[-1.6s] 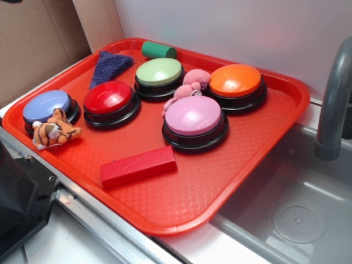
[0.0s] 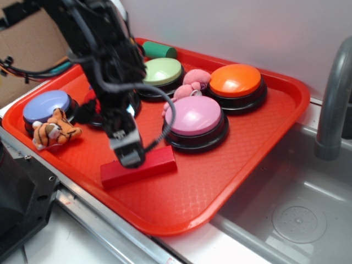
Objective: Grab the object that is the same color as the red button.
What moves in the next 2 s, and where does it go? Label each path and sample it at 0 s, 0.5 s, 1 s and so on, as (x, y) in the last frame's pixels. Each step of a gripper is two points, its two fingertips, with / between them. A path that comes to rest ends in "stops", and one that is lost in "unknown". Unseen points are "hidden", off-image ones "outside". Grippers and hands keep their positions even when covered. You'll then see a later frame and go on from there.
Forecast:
red rectangular block: (139, 167) (139, 167) (138, 167) (131, 157) (114, 127)
robot's right gripper: (134, 120)/(141, 154) (142, 151)/(153, 185) (146, 162)/(157, 190) (135, 160)/(146, 181) (101, 88)/(118, 103)

